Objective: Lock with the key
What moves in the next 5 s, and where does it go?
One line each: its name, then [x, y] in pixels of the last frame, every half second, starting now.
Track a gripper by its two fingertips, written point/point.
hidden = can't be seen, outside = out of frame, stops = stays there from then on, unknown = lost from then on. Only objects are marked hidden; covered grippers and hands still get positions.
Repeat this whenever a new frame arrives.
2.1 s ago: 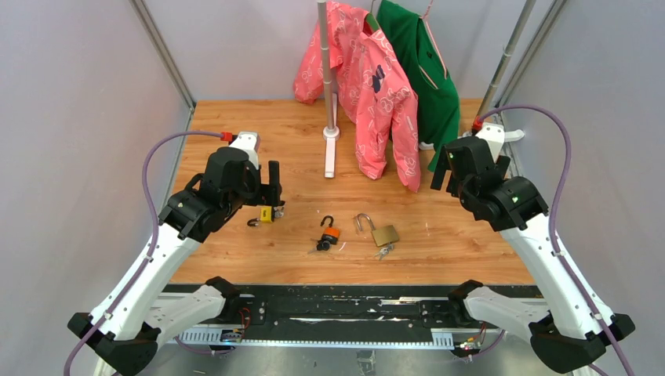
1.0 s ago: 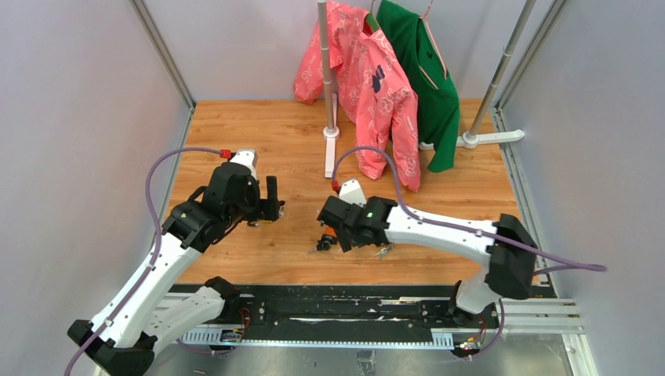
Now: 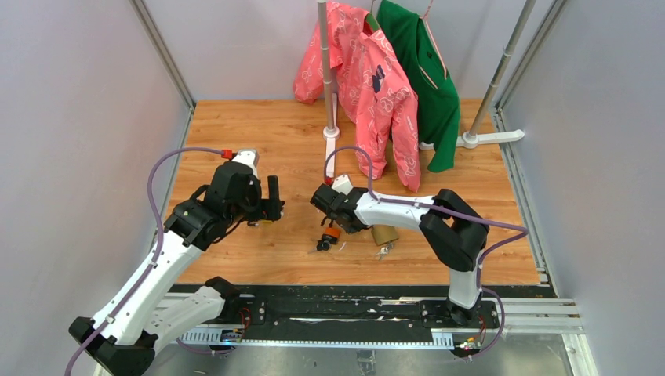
large brass padlock: [380, 232] [357, 233] [356, 232] [356, 231] [358, 231] [362, 232] [364, 230] [356, 226] [355, 230] stops
silver keys on ring: [386, 250] [373, 247] [373, 247] [373, 247] [374, 248] [375, 249] [373, 250] [364, 248] [360, 250] stops
robot's left gripper: [248, 204]/[280, 204] [254, 207]/[286, 207] [304, 210]/[325, 210] [322, 225]/[337, 224] [327, 229]/[336, 227] [333, 226]/[343, 224] [340, 221]/[341, 221] [341, 207]/[342, 207] [340, 210]/[340, 211] [340, 209]/[340, 209] [335, 211]/[344, 214]
robot's right gripper: [361, 224]/[361, 223] [328, 234]/[344, 222] [375, 220]/[398, 215] [394, 228]/[417, 227] [396, 230]/[419, 229] [396, 231]/[419, 230] [390, 234]/[413, 235] [368, 230]/[383, 231] [347, 208]/[357, 204] [346, 213]/[347, 213] [346, 217]/[347, 217]

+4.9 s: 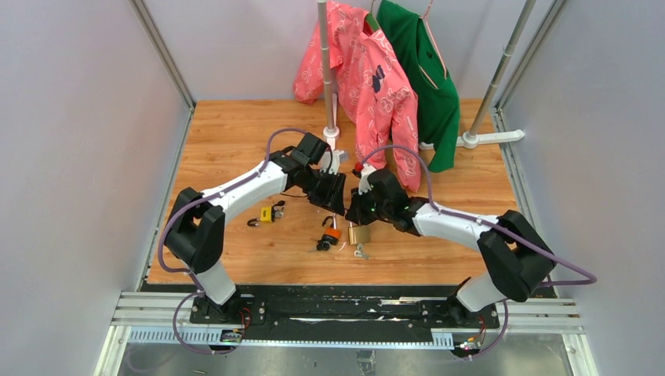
large brass padlock: [356, 232] [354, 232] [353, 224] [341, 183] [340, 163] [338, 161] [336, 161] [335, 161] [339, 164] [341, 174] [343, 185]
silver keys on ring: [361, 251] [360, 253] [360, 246] [349, 204] [356, 181] [357, 180] hidden hidden [356, 190] [363, 193] [371, 197]
robot's left gripper: [335, 211]/[344, 213] [337, 213]/[345, 215] [338, 215]/[338, 215] [333, 162]/[334, 162] [326, 149]/[326, 149] [323, 146]/[324, 146] [323, 147]/[323, 147] [318, 143]/[319, 142] [311, 151]/[323, 149] [302, 159]/[312, 177] [320, 169]/[324, 180]
robot's right gripper: [346, 216]/[347, 216] [345, 217]/[346, 216] [341, 218]/[356, 211] [345, 217]/[366, 200] [339, 191]/[364, 172] [337, 172]/[360, 155] [334, 167]/[344, 159] [332, 165]/[335, 161] [342, 166]/[344, 163] [347, 186]/[347, 184] [349, 192]/[348, 190]

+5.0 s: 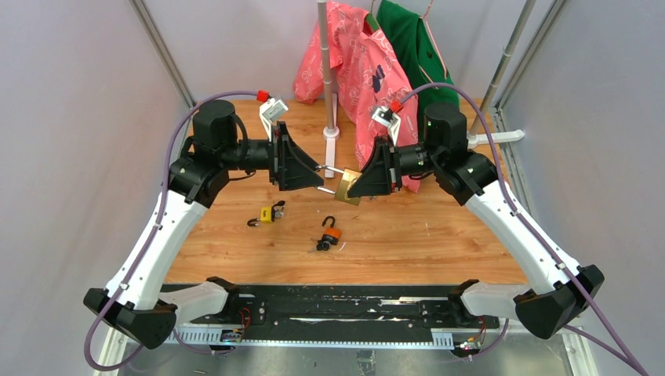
large brass padlock: [343, 185] [344, 177] [346, 169] [347, 161] [347, 155] [343, 153] [340, 151] [339, 152] [341, 154] [338, 161] [334, 170]
silver keys on ring: [371, 197] [372, 191] [373, 185] [373, 178] [373, 174] hidden hidden hidden hidden hidden [359, 191]
robot's left gripper: [320, 168]/[324, 180] [324, 171]/[324, 171] [325, 154]/[326, 154] [325, 148]/[325, 148] [323, 152]/[323, 152] [321, 152]/[321, 152] [321, 149]/[321, 150] [320, 154]/[320, 154] [325, 154]/[326, 155] [332, 154]/[332, 155] [327, 161]/[327, 162]
robot's right gripper: [349, 192]/[348, 190] [346, 186]/[346, 184] [344, 163]/[344, 153] [344, 155]/[344, 152] [341, 160]/[340, 157] [335, 158]/[335, 156] [331, 157]/[330, 154] [328, 165]/[327, 163] [329, 164]/[327, 161] [327, 175]/[324, 171] [326, 182]/[324, 180]

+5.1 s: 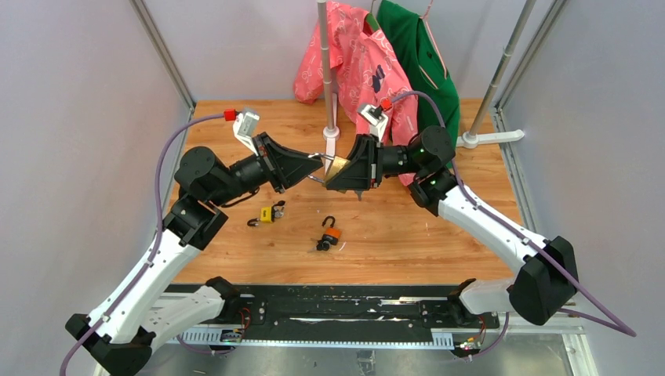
large brass padlock: [334, 171] [333, 188] [333, 204] [331, 185] [330, 165] [329, 147] stops
silver keys on ring: [359, 193] [353, 205] [348, 218] [351, 198] [355, 178] hidden hidden hidden hidden hidden hidden
robot's left gripper: [325, 164]/[326, 165] [313, 176]/[314, 177] [323, 198]/[323, 198] [317, 176]/[318, 176] [315, 150]/[316, 150] [313, 138]/[313, 138] [315, 134]/[315, 134] stops
robot's right gripper: [326, 183]/[324, 181] [320, 188]/[319, 187] [331, 153]/[329, 152] [356, 154]/[358, 151] [363, 164]/[371, 149] [346, 152]/[352, 132] [338, 149]/[339, 132] [334, 147]/[333, 135] [329, 145]/[328, 139] [328, 144]/[326, 139] [331, 147]/[330, 144]

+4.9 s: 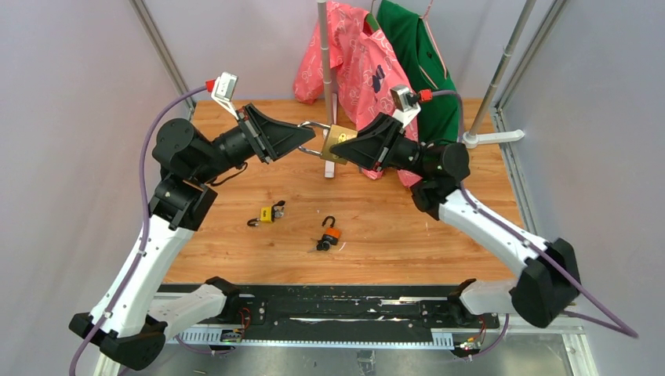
large brass padlock: [332, 142] [333, 149] [337, 155] [344, 160] [342, 160] [341, 157] [339, 155] [334, 153] [330, 151] [328, 144] [328, 139]
robot's left gripper: [314, 131]/[314, 131] [315, 142]/[316, 143] [299, 149]/[312, 169] [297, 155]/[311, 181] [314, 155]/[320, 169] [318, 162]/[318, 163] [317, 160]/[317, 161] [313, 159]/[314, 160] [312, 157]/[312, 157] [317, 154]/[317, 155] [319, 150]/[319, 150]
robot's right gripper: [331, 147]/[329, 144] [333, 156]/[333, 153] [335, 159]/[335, 154] [345, 163]/[344, 159] [343, 164]/[342, 159] [341, 161]/[340, 157] [339, 159]/[338, 155] [334, 160]/[333, 156] [327, 158]/[326, 154] [324, 152]/[324, 148] [320, 146]/[320, 141]

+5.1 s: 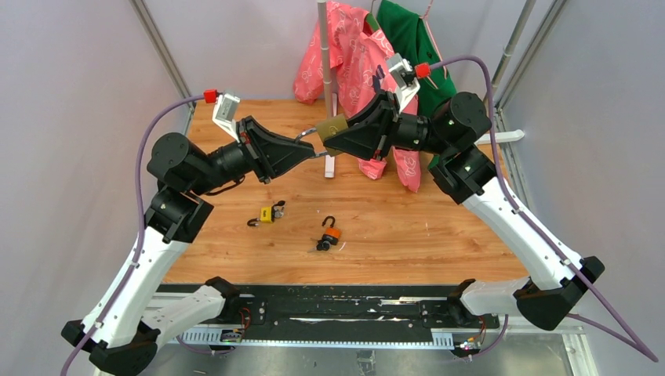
large brass padlock: [327, 137] [328, 138] [330, 144] [331, 158] [343, 173] [336, 183] [331, 196] [331, 198] [333, 199] [356, 205] [392, 214]
silver keys on ring: hidden hidden hidden hidden hidden [356, 192] [354, 208] [352, 213] [355, 218] [395, 219] [455, 214]
robot's left gripper: [318, 148]/[319, 149] [317, 147]/[317, 148] [323, 155]/[323, 156] [319, 166]/[319, 167] [324, 175]/[324, 176] [316, 183]/[317, 184] [313, 195]/[313, 196] [313, 196]/[313, 197] [314, 196]/[315, 197] [323, 183]/[324, 184] [388, 207]/[388, 208]
robot's right gripper: [319, 145]/[319, 140] [316, 148]/[316, 143] [315, 158]/[314, 154] [316, 185]/[315, 176] [341, 195]/[340, 185] [361, 200]/[361, 189] [364, 208]/[360, 195] [351, 203]/[350, 202] [353, 207]/[353, 207] [391, 217]/[391, 217] [463, 212]/[463, 212]

